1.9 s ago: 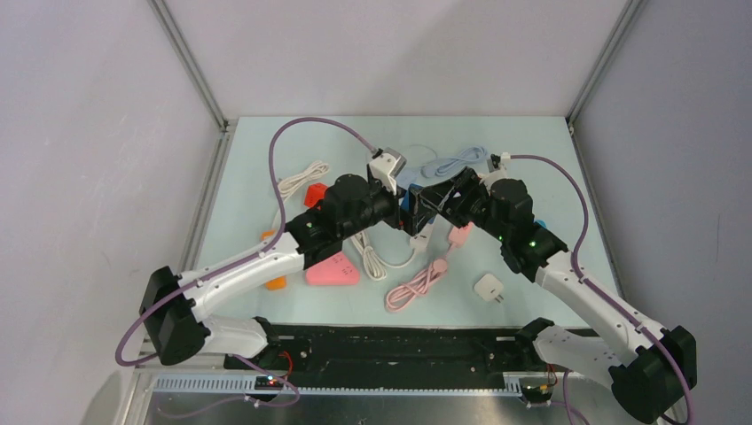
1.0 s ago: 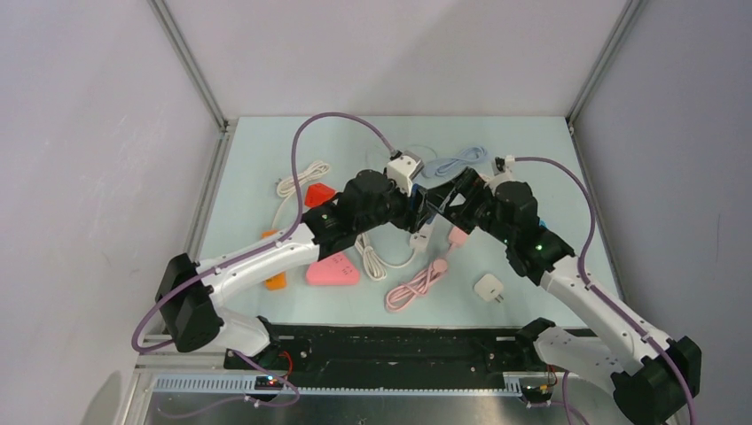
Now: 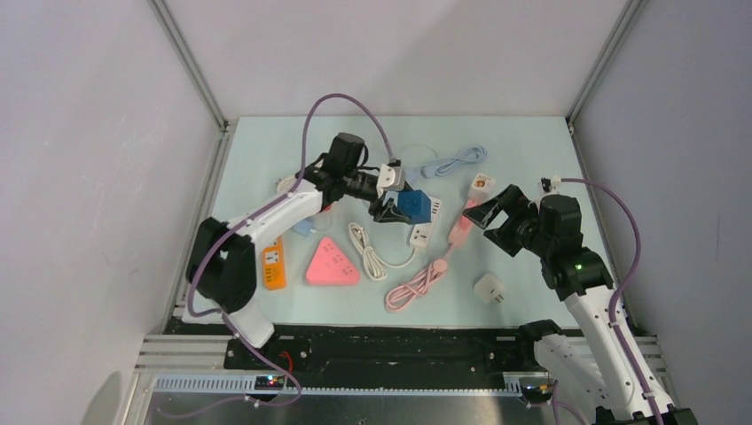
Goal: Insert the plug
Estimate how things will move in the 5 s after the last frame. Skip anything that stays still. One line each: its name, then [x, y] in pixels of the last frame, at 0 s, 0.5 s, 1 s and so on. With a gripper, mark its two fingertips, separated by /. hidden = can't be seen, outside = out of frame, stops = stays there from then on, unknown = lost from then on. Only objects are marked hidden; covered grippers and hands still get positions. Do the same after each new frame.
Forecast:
blue cube plug adapter: [414, 207] [417, 219] [419, 227] [419, 225] [422, 238] [419, 246] [414, 247] stops
white power strip: [425, 223] [425, 223] [425, 223] [425, 223] [426, 232] [426, 241] [421, 242] stops
robot's left gripper: [416, 199]/[412, 220] [419, 213]/[413, 232] [422, 220]/[415, 237] [422, 218]/[415, 236] [426, 232]/[418, 249] [425, 242]/[416, 259] [419, 239]/[410, 256] [419, 240]/[410, 257] [423, 240]/[408, 264] [425, 241]/[409, 266] [427, 222]/[414, 249]
robot's right gripper: [466, 211]/[485, 231] [465, 221]/[485, 240] [464, 222]/[484, 242] [465, 223]/[484, 242] [464, 223]/[484, 242] [455, 230]/[477, 245] [418, 246]/[440, 254] [413, 239]/[431, 246] [410, 242]/[428, 248] [410, 240]/[424, 245] [416, 245]/[437, 251]

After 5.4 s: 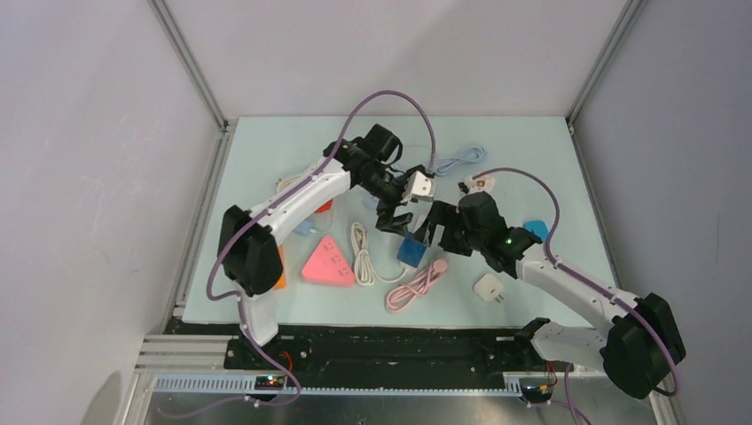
robot's left gripper: [417, 204]/[408, 235] [369, 182]/[386, 213] [342, 215]/[370, 223] [332, 229]/[358, 231] [320, 230]/[349, 232] [318, 231]/[347, 233] [316, 230]/[346, 232] [316, 230]/[345, 232] stops
robot's right gripper: [414, 236]/[441, 243] [416, 230]/[444, 226] [408, 240]/[432, 223] [410, 253]/[430, 231] [408, 261]/[422, 240] [409, 260]/[419, 244] [408, 265]/[419, 248] [409, 265]/[420, 248] [410, 266]/[421, 249] [410, 266]/[420, 248] [399, 263]/[415, 236]

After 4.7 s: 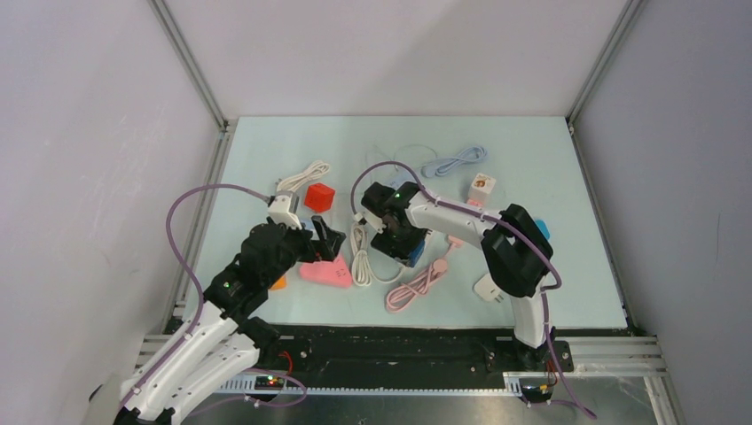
white cube plug adapter: [489, 288] [489, 288] [489, 288] [488, 287] [481, 281] [474, 275] [468, 269] [461, 263] [454, 257] [447, 251] [443, 248]
robot's left gripper: [313, 232]/[343, 233] [309, 233]/[339, 235] [291, 235]/[320, 226] [301, 237]/[332, 232] [304, 239]/[336, 234] [301, 233]/[332, 227] [302, 232]/[333, 226] [327, 245]/[358, 245] [386, 237]/[413, 246] [418, 235]/[442, 246] [434, 244]/[443, 248]
robot's right gripper: [407, 264]/[419, 245] [400, 256]/[419, 229] [475, 230]/[510, 238] [494, 256]/[522, 278] [480, 264]/[506, 285] [473, 268]/[499, 288] [472, 271]/[496, 289] [471, 266]/[487, 278] [452, 245]/[468, 257] [438, 235]/[453, 247] [437, 231]/[451, 244]

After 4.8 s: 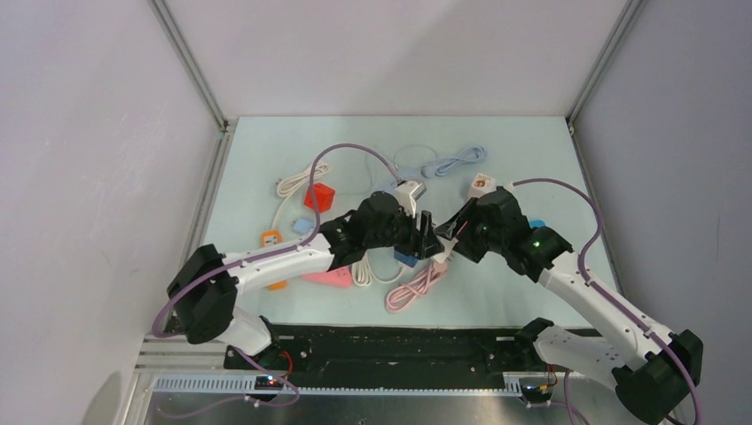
robot's left gripper: [427, 241]/[444, 248] [432, 244]/[435, 245] [400, 231]/[403, 233] [395, 229]/[399, 230] [389, 211]/[391, 213] [393, 227]/[395, 229] [391, 237]/[392, 240] [388, 238]/[389, 241] [382, 218]/[385, 220] [403, 234]/[407, 236] [408, 234]/[411, 236]
robot's right gripper: [437, 231]/[451, 245] [435, 226]/[458, 248] [452, 226]/[475, 249] [434, 239]/[451, 250] [400, 248]/[405, 238] [393, 241]/[393, 229] [393, 246]/[393, 243] [403, 266]/[399, 238] [412, 245]/[427, 231] [441, 240]/[460, 244] [444, 243]/[463, 248]

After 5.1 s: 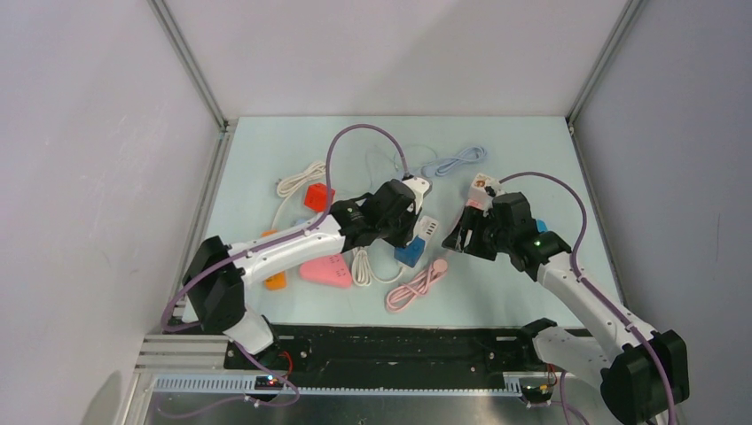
robot's right gripper: [444, 243]/[463, 248] [445, 244]/[463, 250] [444, 246]/[461, 252] [443, 246]/[460, 252] [444, 246]/[460, 252] [444, 247]/[460, 253] [444, 248]/[460, 254] [439, 250]/[455, 256] [419, 253]/[432, 256] [416, 251]/[426, 254] [416, 252]/[424, 255]

